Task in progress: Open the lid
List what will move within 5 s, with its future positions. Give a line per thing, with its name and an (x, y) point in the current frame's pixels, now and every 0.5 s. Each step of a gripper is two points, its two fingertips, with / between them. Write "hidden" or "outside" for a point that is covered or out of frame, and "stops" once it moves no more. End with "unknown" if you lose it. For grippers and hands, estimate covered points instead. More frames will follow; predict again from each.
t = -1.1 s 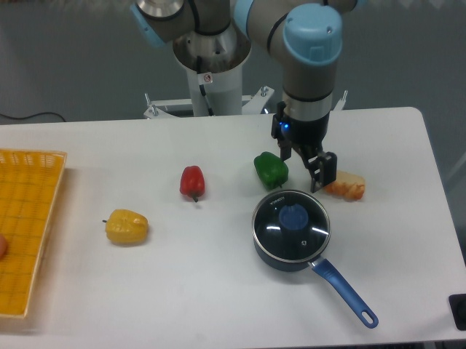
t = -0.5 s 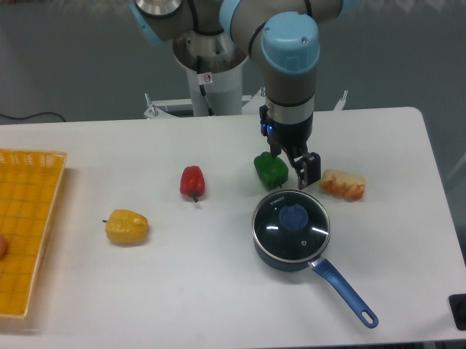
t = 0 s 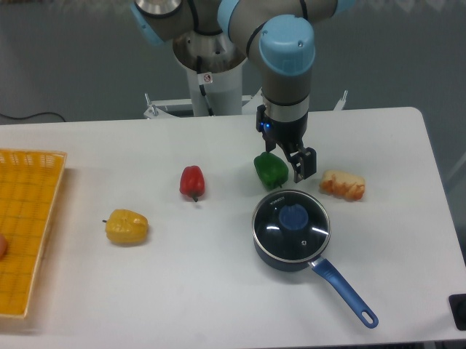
glass lid with blue knob: (291, 226) (291, 226) (291, 226) (291, 226) (291, 226) (291, 226) (291, 226) (290, 225) (289, 223) (287, 221) (279, 213)
gripper: (299, 179)/(273, 150) (298, 181)/(270, 154) (297, 210)/(275, 178) (300, 227)/(280, 194) (299, 235)/(279, 201) (297, 235)/(278, 201) (297, 234)/(278, 201) (298, 231)/(282, 201) (295, 227)/(283, 206) (292, 223)/(283, 206) (287, 212)/(276, 196)

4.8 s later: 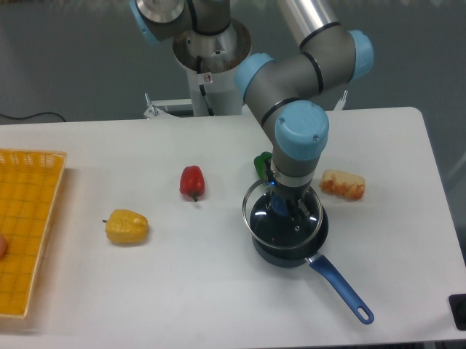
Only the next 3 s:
glass lid with blue knob: (282, 214) (268, 214) (248, 219) (230, 221) (220, 221) (216, 221) (213, 220)
gripper: (289, 215)/(278, 199) (276, 214)/(264, 198) (256, 220)/(242, 204) (236, 222)/(222, 207) (228, 221)/(214, 206) (224, 220)/(210, 205) (220, 220)/(206, 206)

